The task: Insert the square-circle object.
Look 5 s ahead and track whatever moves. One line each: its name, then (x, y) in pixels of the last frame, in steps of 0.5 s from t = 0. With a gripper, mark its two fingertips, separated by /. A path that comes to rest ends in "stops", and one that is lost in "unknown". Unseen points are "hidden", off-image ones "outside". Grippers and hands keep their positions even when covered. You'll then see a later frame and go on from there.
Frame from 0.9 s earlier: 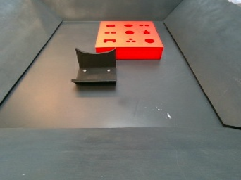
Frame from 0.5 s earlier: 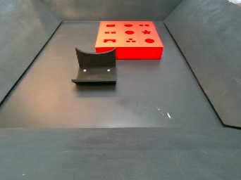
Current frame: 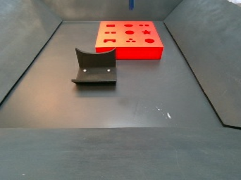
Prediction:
blue two-pronged square-circle peg: (131, 1) (134, 8) (134, 6) (135, 4) (138, 5) (140, 8) (144, 11) (146, 12) (145, 13) (144, 15) (145, 21)
robot gripper: outside (138, 2)/(132, 1) outside outside outside (142, 5)/(141, 4) (145, 7)/(144, 6) (147, 9)/(146, 8) (146, 11)/(145, 10) (144, 14)/(144, 13) (146, 20)/(145, 19)

